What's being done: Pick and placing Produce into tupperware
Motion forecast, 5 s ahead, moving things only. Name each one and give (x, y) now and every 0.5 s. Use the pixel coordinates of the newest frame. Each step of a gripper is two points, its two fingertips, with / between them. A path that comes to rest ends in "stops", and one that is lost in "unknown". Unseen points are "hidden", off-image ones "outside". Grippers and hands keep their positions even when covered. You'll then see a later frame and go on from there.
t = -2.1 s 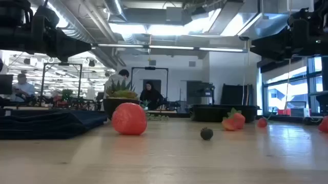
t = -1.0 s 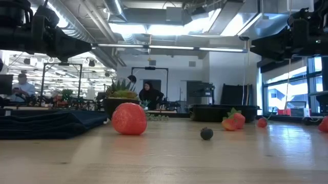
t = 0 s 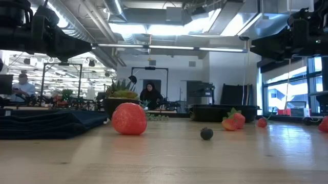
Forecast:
robot's right gripper: (251, 44)/(249, 50) (251, 44)/(249, 50) (251, 44)/(249, 50) (251, 44)/(249, 50) (251, 44)/(249, 50) (251, 44)/(249, 50) (251, 44)/(249, 50) (251, 39)/(249, 50) (246, 39)/(250, 50) (245, 48)/(258, 52) (272, 75)/(288, 72)

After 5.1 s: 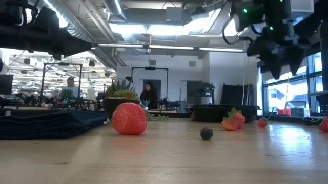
robot's right gripper: (279, 80)/(296, 76) (294, 99)/(312, 93) (291, 102)/(309, 96) (291, 102)/(307, 97) (294, 115)/(307, 109) (296, 119)/(310, 114) (297, 121)/(312, 115) (300, 126)/(315, 119) (300, 126)/(315, 120) (300, 127)/(316, 121) (300, 126)/(313, 122)

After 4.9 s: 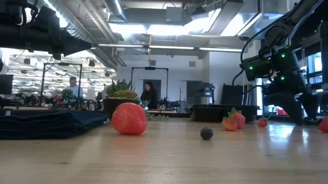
dark cherry with stem: (307, 121) (306, 121) (305, 121) (304, 121) (303, 121) (302, 121) (296, 117) (289, 112) (252, 91) (233, 101) hidden
robot's right gripper: (300, 126)/(313, 122) (299, 126)/(309, 123) (298, 126)/(310, 123) (298, 126)/(309, 123) (297, 126)/(307, 123) (297, 126)/(304, 124) (297, 126)/(304, 124) (284, 116)/(290, 114) (246, 94)/(252, 95) (229, 105)/(234, 105) (227, 114)/(233, 114)

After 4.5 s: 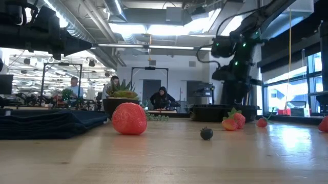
small red strawberry: (262, 123) (262, 123) (262, 123) (262, 123) (262, 123) (262, 123) (262, 123) (262, 123) (267, 123) (274, 123) (272, 123)
robot's right gripper: (229, 105)/(234, 105) (227, 114)/(233, 114) (227, 109)/(236, 108) (258, 93)/(262, 91) (302, 98)/(292, 97) (320, 104)/(307, 103) (319, 105)/(306, 103) (327, 111)/(316, 107) outside outside outside

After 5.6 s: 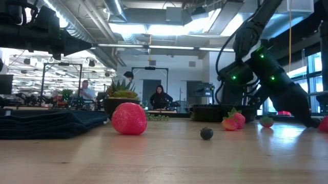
blackberry: (315, 123) (310, 123) (310, 123) (308, 123) (307, 123) (304, 122) (299, 122) (291, 121) (275, 121) (246, 96) (232, 91)
robot's right gripper: (311, 125)/(307, 119) (312, 126)/(309, 120) (312, 127)/(309, 121) (323, 129)/(320, 125) (321, 130)/(319, 127) (321, 129)/(320, 127) (321, 129)/(321, 129) (322, 129)/(321, 129) (299, 123)/(299, 123) (263, 97)/(263, 97) (240, 96)/(240, 96)

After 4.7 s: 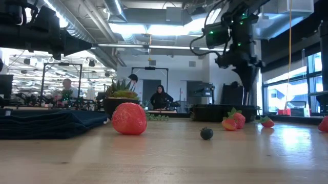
blackberry: (235, 85) (231, 95) hidden hidden hidden hidden hidden hidden hidden hidden hidden
small red strawberry: (267, 122) (267, 122) (267, 122) (267, 122) (267, 122) (267, 122) (267, 122) (267, 122) (267, 122) (260, 116) (228, 85)
robot's right gripper: (248, 91)/(248, 91) (241, 99)/(241, 99) (238, 100)/(240, 99) (230, 88)/(236, 88) (234, 76)/(237, 78) (257, 113)/(255, 111) (264, 126)/(261, 122) (265, 129)/(264, 127) (265, 129)/(265, 128) (262, 126)/(262, 125) (219, 83)/(221, 84)

